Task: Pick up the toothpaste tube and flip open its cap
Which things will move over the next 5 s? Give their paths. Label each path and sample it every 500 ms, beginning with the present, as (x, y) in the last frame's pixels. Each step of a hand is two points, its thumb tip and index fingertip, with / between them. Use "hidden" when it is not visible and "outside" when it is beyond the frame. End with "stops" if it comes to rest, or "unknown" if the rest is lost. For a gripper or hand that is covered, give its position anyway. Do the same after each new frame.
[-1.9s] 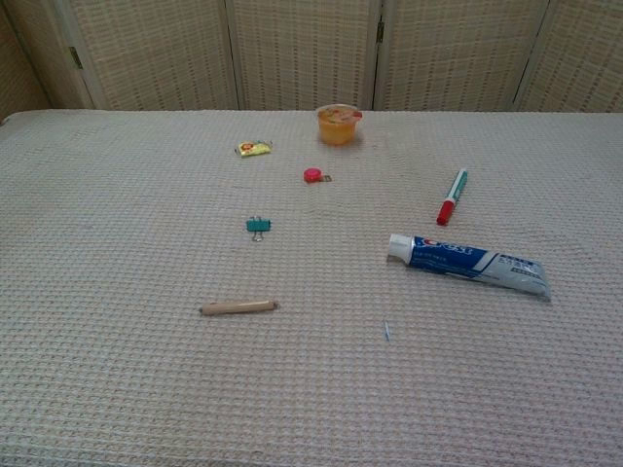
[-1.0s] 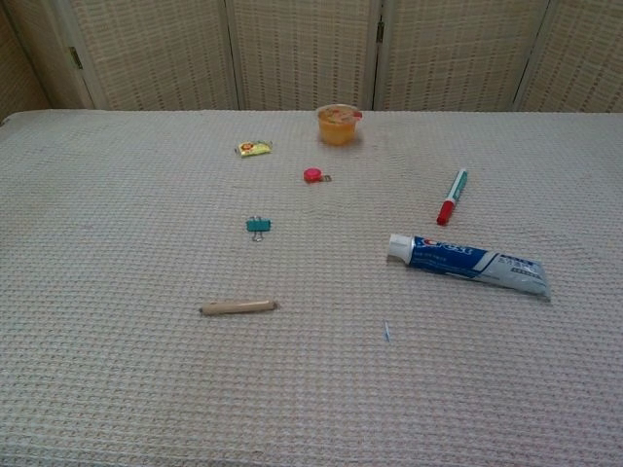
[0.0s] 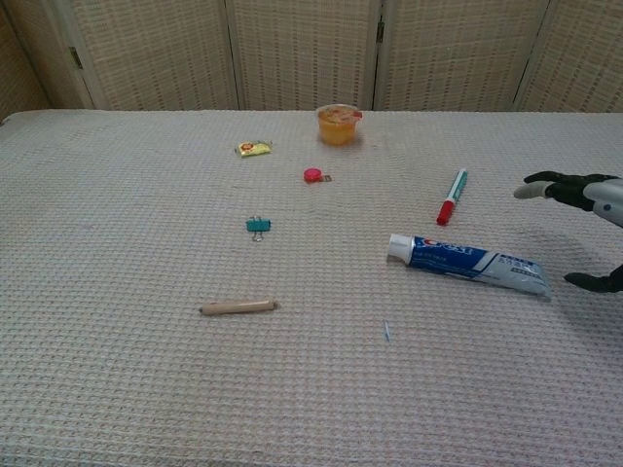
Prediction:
blue Crest toothpaste tube: (468, 264) (465, 263) (458, 259) (458, 259) (458, 259) (458, 258) (455, 250) (391, 197) (306, 181) (263, 177) (244, 176)
left robot hand: outside outside outside outside outside outside outside (49, 168)/(71, 28) (120, 161)/(132, 25) (147, 166)/(152, 39) (155, 173)/(158, 52)
right robot hand: (567, 277)/(516, 195) (516, 287)/(469, 210) (499, 262)/(459, 190) (474, 276)/(435, 227) (460, 280)/(434, 247) (454, 271)/(435, 248) (446, 260)/(430, 237) (380, 206)/(365, 179) (296, 188)/(283, 161) (252, 184)/(241, 156) (232, 182)/(223, 154)

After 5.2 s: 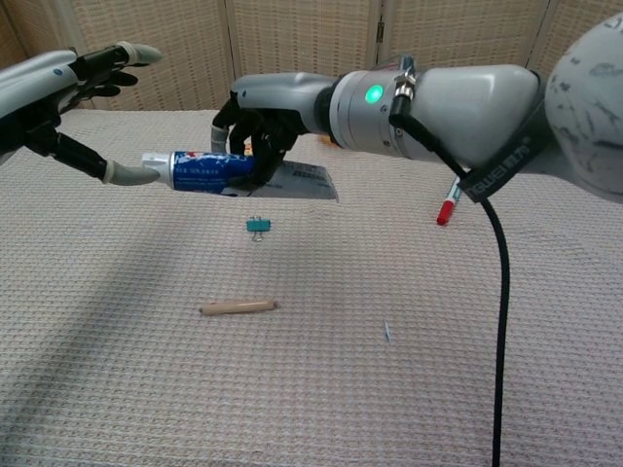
blue Crest toothpaste tube: (240, 175) (241, 174) (241, 174) (245, 174) (245, 175) (245, 175) (244, 176) (245, 176) (247, 178) (311, 187) (407, 226)
left robot hand: (158, 175)/(161, 56) (158, 177)/(160, 68) (159, 172)/(160, 74) (159, 172)/(159, 75) (158, 170)/(159, 73) (159, 171)/(160, 76) (157, 170)/(161, 81) (110, 115)/(155, 73) (114, 111)/(159, 69) (80, 107)/(126, 64) (19, 113)/(64, 69)
right robot hand: (227, 182)/(219, 155) (228, 181)/(219, 153) (228, 179)/(219, 152) (231, 180)/(223, 152) (232, 180)/(224, 152) (232, 180)/(224, 153) (231, 181)/(224, 154) (235, 182)/(226, 155) (237, 183)/(227, 157) (299, 194)/(287, 168) (402, 223)/(380, 195)

